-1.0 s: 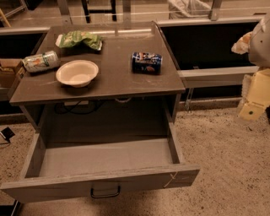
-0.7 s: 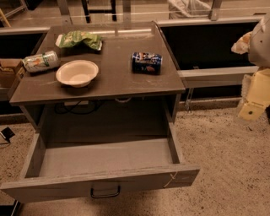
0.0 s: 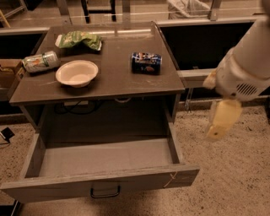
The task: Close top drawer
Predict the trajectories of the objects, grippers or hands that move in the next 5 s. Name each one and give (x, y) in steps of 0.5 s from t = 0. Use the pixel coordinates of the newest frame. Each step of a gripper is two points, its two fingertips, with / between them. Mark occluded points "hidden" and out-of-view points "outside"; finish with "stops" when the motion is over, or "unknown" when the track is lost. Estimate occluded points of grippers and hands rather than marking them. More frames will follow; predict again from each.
gray top drawer with black handle: (104, 149) (104, 149) (104, 149) (104, 149) (104, 149) (104, 147) (104, 145) (104, 137) (105, 130) (105, 126) (105, 123)
robot gripper with yellow fingers: (204, 85)/(209, 139) (181, 136)/(184, 161) (168, 166)/(169, 178) (162, 181)/(162, 189) (157, 186)/(157, 195) (155, 186)/(155, 194) (154, 185)/(154, 192) (149, 174)/(148, 180) (143, 163)/(143, 167) (143, 160)/(143, 166) (144, 157)/(143, 164)

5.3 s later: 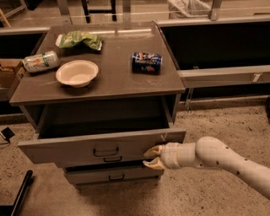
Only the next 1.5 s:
gray top drawer with black handle: (105, 121) (106, 112) (106, 110) (106, 110)
robot gripper with yellow fingers: (144, 155)/(143, 162) (150, 140)/(146, 177) (150, 137)/(145, 178) (148, 141)/(144, 172)

